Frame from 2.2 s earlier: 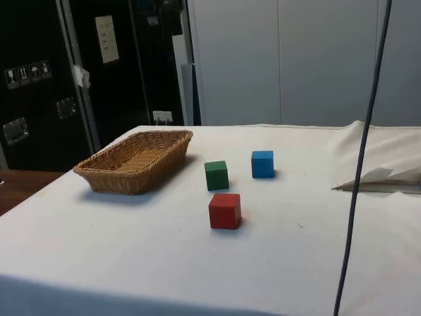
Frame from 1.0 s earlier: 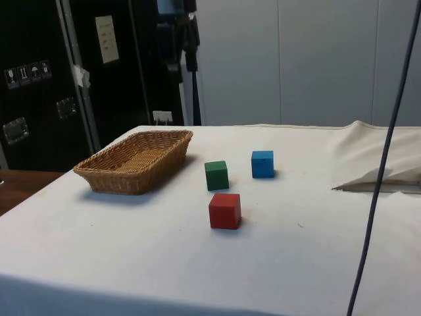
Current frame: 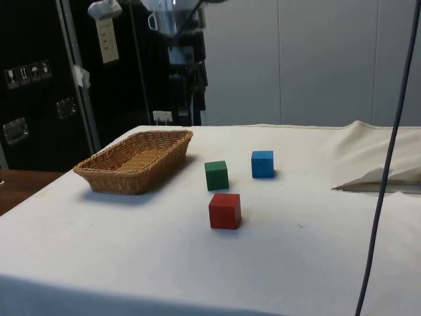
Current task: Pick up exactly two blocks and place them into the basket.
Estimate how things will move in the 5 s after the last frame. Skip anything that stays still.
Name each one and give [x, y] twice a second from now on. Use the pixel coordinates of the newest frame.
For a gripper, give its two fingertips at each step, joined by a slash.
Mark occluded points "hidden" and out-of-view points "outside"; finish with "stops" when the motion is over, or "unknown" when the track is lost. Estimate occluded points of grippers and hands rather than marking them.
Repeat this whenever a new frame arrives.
green block: [216, 176] [216, 176] [216, 176] [216, 176] [216, 176] [217, 175] [218, 173] [208, 157] [193, 136] [174, 124] [152, 129]
robot gripper: [186, 125]/[201, 109] [193, 149]/[205, 131] [199, 157]/[211, 140] [205, 165]/[217, 149] [211, 173]/[223, 159] [212, 173]/[222, 160] [213, 173]/[222, 162] [202, 156]/[212, 146] [187, 134]/[197, 125] [168, 120]/[179, 112] [145, 126]/[157, 118]

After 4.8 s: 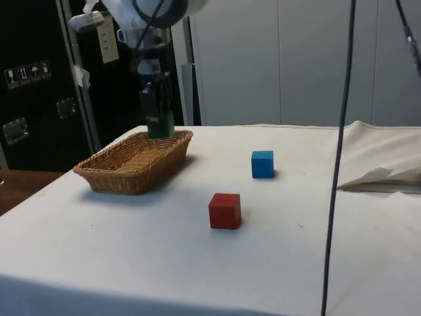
green block: [160, 124] [139, 136] [126, 149] [124, 152] [126, 164] stops
robot gripper: [154, 121]/[165, 113] [132, 134]/[144, 124] [118, 147]/[130, 138] [116, 151]/[129, 140] [117, 158]/[133, 141] [114, 147]/[130, 130] [107, 127]/[126, 113] [115, 130]/[139, 115] [134, 146]/[156, 130] [152, 149]/[172, 133] [172, 158]/[190, 142]

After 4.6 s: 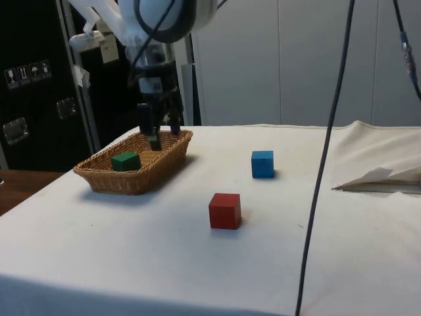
red block: [225, 211] [225, 211] [225, 211] [225, 211] [225, 211] [225, 211] [225, 211] [225, 211] [226, 210] [225, 204] [218, 185]
robot gripper: [156, 149]/[176, 134] [176, 160]/[194, 144] [195, 171]/[212, 154] [210, 185]/[225, 168] [212, 201]/[226, 182] [214, 208]/[227, 189] [218, 209]/[231, 190] [221, 213]/[233, 192] [219, 220]/[230, 198] [219, 216]/[227, 196] [211, 196]/[221, 177]

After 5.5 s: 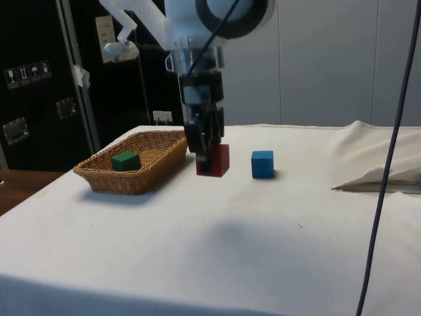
red block: [212, 160] [202, 143] [190, 133] [176, 128] [168, 125] [165, 127] [162, 129] [159, 137] [155, 149] stops
robot gripper: [206, 171]/[216, 153] [195, 153]/[205, 137] [182, 142]/[193, 127] [168, 137]/[180, 123] [160, 135]/[172, 122] [158, 136]/[169, 124] [155, 137]/[166, 125] [154, 143]/[164, 132] [151, 142]/[164, 131] [140, 147]/[154, 134] [128, 146]/[143, 132]

